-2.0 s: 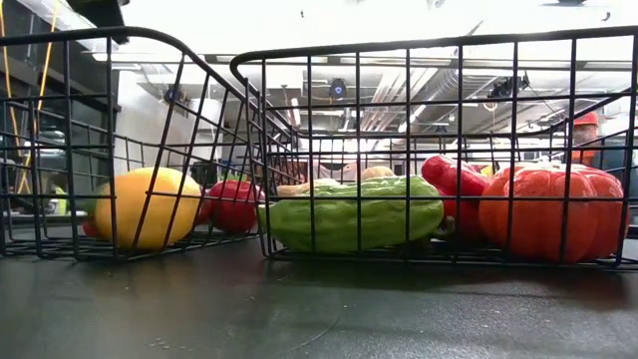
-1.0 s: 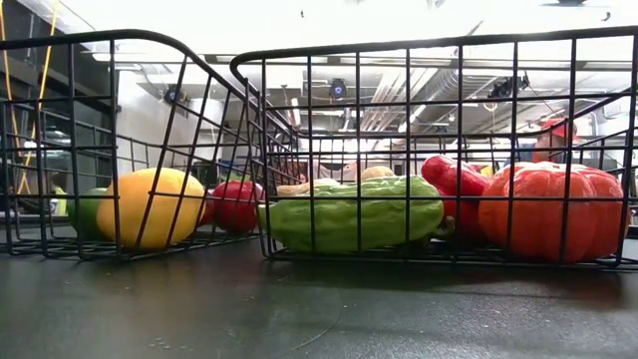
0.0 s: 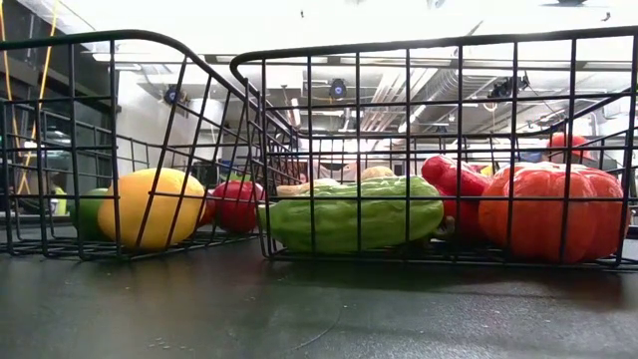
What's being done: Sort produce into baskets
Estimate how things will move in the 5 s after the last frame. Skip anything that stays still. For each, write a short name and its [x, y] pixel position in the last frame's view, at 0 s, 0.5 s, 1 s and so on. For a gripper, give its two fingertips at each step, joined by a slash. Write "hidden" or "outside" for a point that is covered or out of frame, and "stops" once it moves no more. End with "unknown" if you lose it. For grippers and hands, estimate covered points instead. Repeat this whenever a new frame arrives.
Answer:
red pomegranate: hidden hidden hidden hidden [105, 113] [48, 198] stops
yellow lemon: [152, 208] [152, 208] [152, 208] [152, 208] [149, 208] [137, 208] stops
left gripper: outside outside outside outside [168, 43]/[109, 51] [202, 40]/[141, 30] [245, 45]/[165, 59] [258, 66]/[167, 76] [218, 144]/[140, 126] [192, 172]/[143, 164] [191, 193]/[141, 187]
right gripper: outside outside outside outside outside outside [411, 18]/[385, 1] [384, 31]/[359, 4] [382, 38]/[356, 10] [376, 54]/[352, 29] [375, 63]/[349, 40]

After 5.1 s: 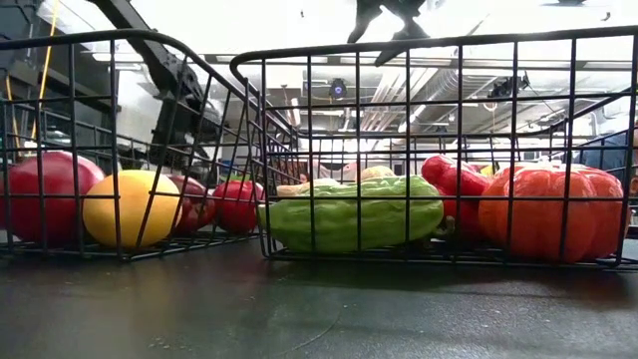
orange fruit: hidden hidden hidden [185, 176] [262, 70] [225, 65] [189, 61] [156, 76] [140, 175] stops
left gripper: [191, 197]/[140, 191] [187, 207]/[138, 199] [179, 207]/[148, 201] [198, 182]/[167, 177] [286, 62]/[242, 80] [245, 64]/[210, 78] [204, 66]/[177, 76] [168, 74]/[150, 76] [157, 104]/[142, 88] [165, 24]/[222, 9] [172, 39]/[194, 34]
right gripper: [375, 65]/[348, 42] [374, 64]/[347, 42] [372, 59]/[345, 36] [376, 41]/[348, 20] [408, 7]/[381, 0] [414, 9]/[389, 0] [420, 11]/[397, 0] [424, 12]/[403, 0] [423, 12]/[402, 0] [422, 14]/[401, 0] [428, 10]/[421, 0]

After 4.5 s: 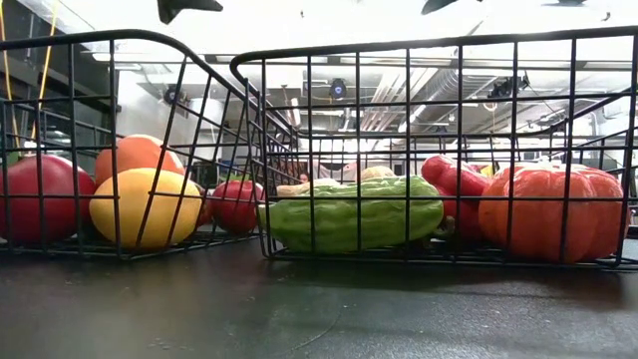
left gripper: [165, 24]/[222, 9] [172, 39]/[194, 34] [177, 52]/[171, 55] [175, 51]/[170, 54] [175, 51]/[170, 54] [173, 62]/[168, 64] [170, 72]/[166, 74] [167, 83]/[163, 85] stops
right gripper: [422, 14]/[401, 0] [428, 10]/[421, 0] [441, 8]/[444, 4] [476, 19]/[480, 22] [483, 56]/[488, 59] [493, 73]/[498, 76] [502, 90]/[507, 94] [511, 108]/[516, 112] [511, 110]/[516, 113] [515, 97]/[519, 100] [520, 77]/[524, 80]

